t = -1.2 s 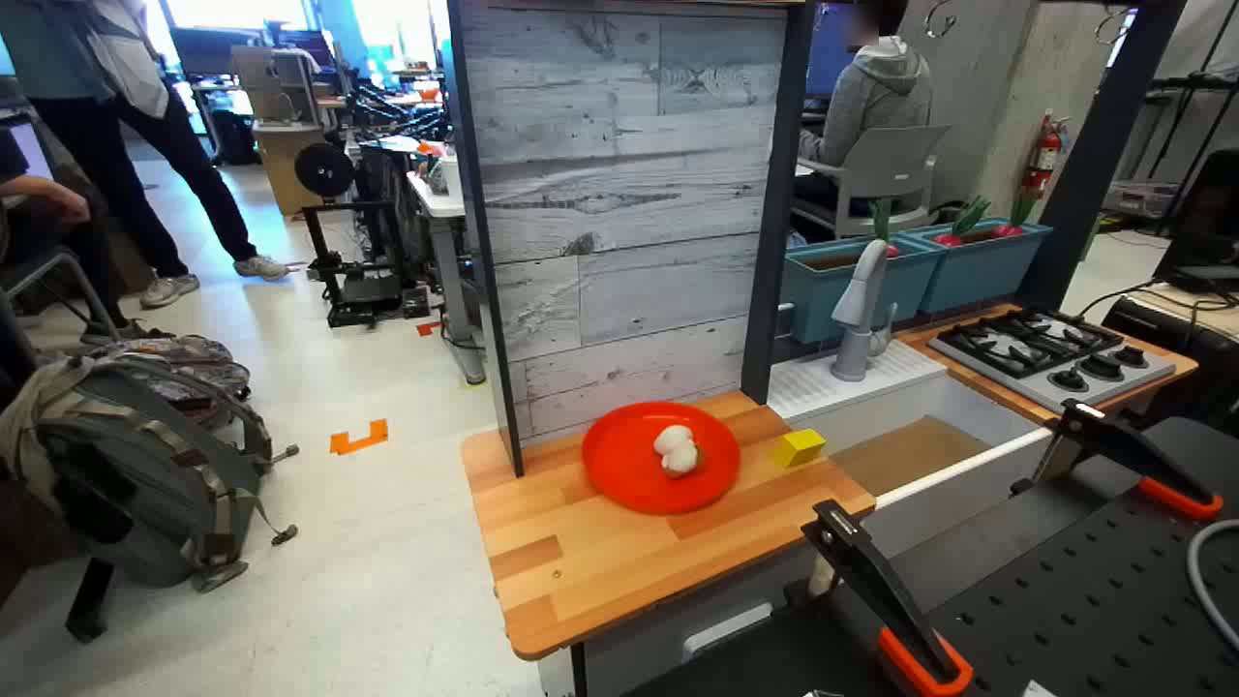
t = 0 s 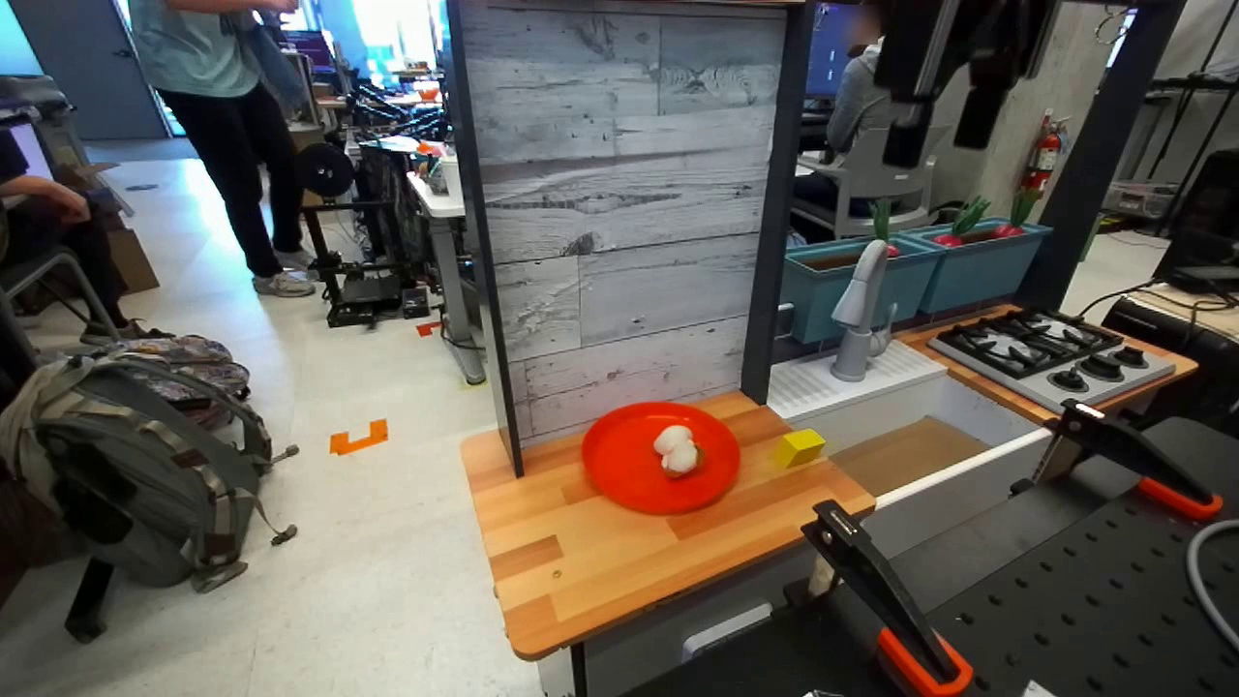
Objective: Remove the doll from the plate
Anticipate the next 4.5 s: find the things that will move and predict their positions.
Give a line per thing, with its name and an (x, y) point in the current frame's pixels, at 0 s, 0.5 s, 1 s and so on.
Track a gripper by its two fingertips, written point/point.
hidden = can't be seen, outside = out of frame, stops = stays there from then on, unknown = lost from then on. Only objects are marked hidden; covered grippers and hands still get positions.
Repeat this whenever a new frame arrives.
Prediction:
small white plush doll: (676, 449) (676, 449) (676, 449) (671, 446) (647, 432) (622, 417) (597, 435) (596, 500) (607, 532) (604, 534)
black robot gripper: (900, 167)/(970, 149) (819, 269)/(888, 249) (738, 371)/(807, 348) (668, 450)/(732, 426) (639, 436)/(686, 416) (610, 421)/(640, 407) (582, 441)/(602, 427) (580, 512)/(606, 490) (562, 534)/(614, 493) (532, 523)/(604, 469)

